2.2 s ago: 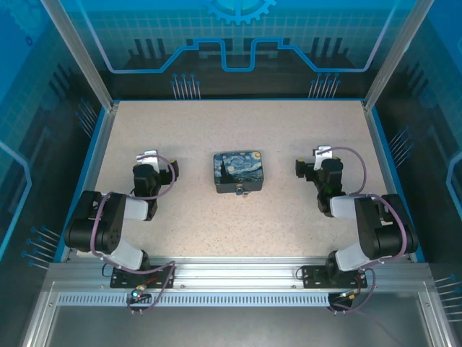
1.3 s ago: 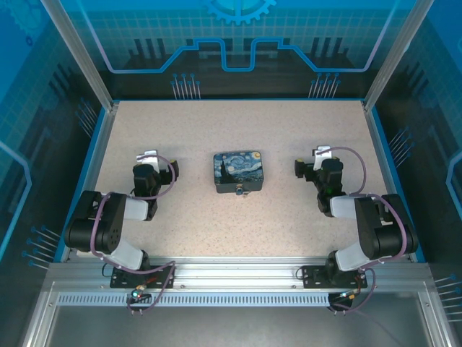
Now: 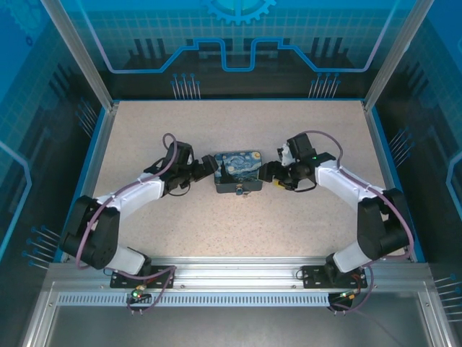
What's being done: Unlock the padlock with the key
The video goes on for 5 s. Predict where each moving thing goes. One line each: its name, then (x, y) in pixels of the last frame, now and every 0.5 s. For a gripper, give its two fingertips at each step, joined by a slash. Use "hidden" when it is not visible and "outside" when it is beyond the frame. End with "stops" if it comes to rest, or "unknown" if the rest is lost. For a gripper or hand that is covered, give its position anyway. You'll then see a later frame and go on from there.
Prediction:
Starry Night tin box with padlock: (238, 172) (239, 165) (240, 160) (242, 159) (243, 158) (243, 154) stops
robot's left gripper: (194, 177)/(214, 166) (210, 171)/(228, 159) (220, 158)/(237, 146) (210, 163)/(227, 150) (192, 160)/(209, 146) (185, 164)/(202, 148) stops
robot's right gripper: (260, 178)/(274, 184) (249, 181)/(259, 186) (241, 169)/(251, 174) (246, 173)/(258, 178) (223, 173)/(235, 177) (219, 171)/(232, 175) (238, 188)/(250, 189) (240, 194)/(252, 195) stops

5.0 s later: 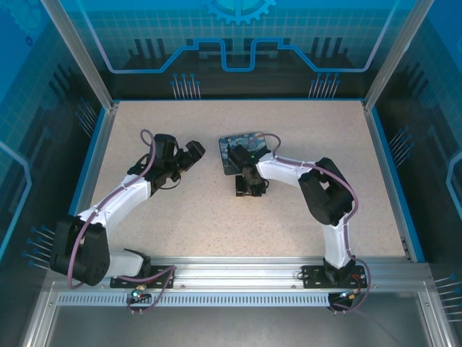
small metal keys on a ring: (248, 193) (248, 192) (248, 192) (248, 192) (247, 192) (247, 192) (248, 192) hidden hidden hidden (266, 211)
robot's right gripper: (243, 195)/(252, 195) (251, 190)/(261, 191) (238, 186)/(248, 186) (256, 204)/(265, 203) (243, 186)/(252, 186) (255, 197)/(255, 197) (253, 191)/(260, 190) (241, 188)/(247, 188) (262, 209)/(267, 208) (259, 204)/(271, 204) (262, 211)/(269, 210)

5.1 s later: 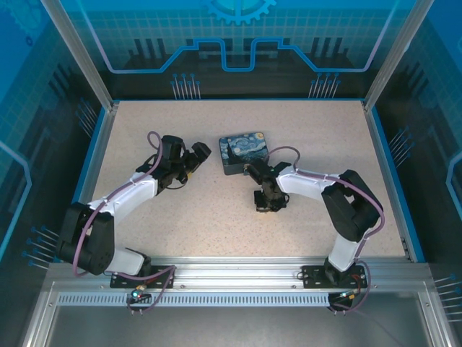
small metal keys on a ring: (266, 211) (269, 213) (271, 215) (271, 215) (271, 215) hidden hidden hidden hidden hidden (258, 184)
robot's left gripper: (193, 170)/(208, 153) (194, 171)/(209, 154) (194, 171)/(209, 154) (195, 171)/(210, 154) (195, 171)/(210, 154) (195, 171)/(210, 155) (197, 172)/(211, 155) (216, 178)/(229, 161) (243, 180)/(250, 170) (251, 184)/(257, 177) (254, 186)/(258, 181)
robot's right gripper: (265, 210)/(267, 210) (266, 202)/(269, 202) (261, 203)/(278, 203) (266, 215)/(278, 213) (268, 216)/(276, 214) (272, 215)/(273, 215) (269, 208)/(269, 208) (262, 201)/(262, 201) (257, 192)/(257, 192) stops

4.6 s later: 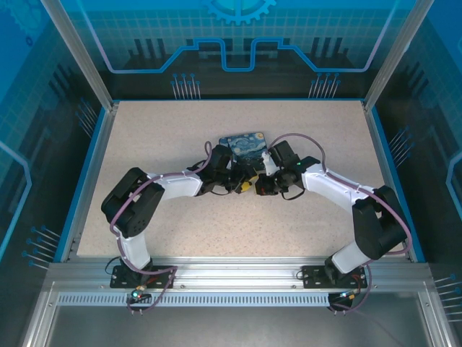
small metal keys on a ring: hidden (258, 184) (259, 181) (260, 178) (262, 173) (264, 168) (267, 163) (268, 163) stops
robot's left gripper: (251, 184)/(257, 178) (254, 186)/(258, 181) (256, 185)/(256, 185) (259, 174)/(259, 174) (262, 164)/(262, 164) (265, 156)/(265, 156) (266, 155)/(266, 155) (268, 156)/(268, 156) (268, 157)/(268, 157) (268, 157)/(268, 157) (265, 159)/(270, 154)
robot's right gripper: (257, 191)/(257, 191) (259, 190)/(259, 190) (260, 189)/(260, 189) (269, 169)/(287, 175) (269, 168)/(275, 173) (268, 164)/(272, 168) (268, 162)/(272, 166) (269, 159)/(272, 163) stops

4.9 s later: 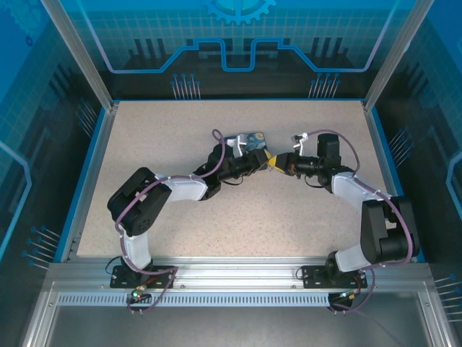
small metal keys on a ring: (270, 166) (269, 165) (268, 164) (268, 164) (267, 163) (265, 159) (261, 149) (257, 145) (254, 145) (252, 146) (250, 146)
robot's left gripper: (267, 159)/(270, 156) (257, 154)/(263, 149) (262, 158)/(265, 155) (265, 159)/(267, 156) (266, 158)/(266, 158) (261, 152)/(261, 152) (258, 143)/(258, 143) (251, 140)/(251, 140) stops
robot's right gripper: (270, 162)/(270, 162) (270, 163)/(270, 163) (269, 160)/(269, 160) (269, 161)/(269, 161) (268, 159)/(270, 163) (280, 139)/(291, 152) (277, 140)/(284, 153) (262, 138)/(263, 143) (256, 142)/(257, 145) (252, 143)/(253, 145) (251, 145)/(251, 146)

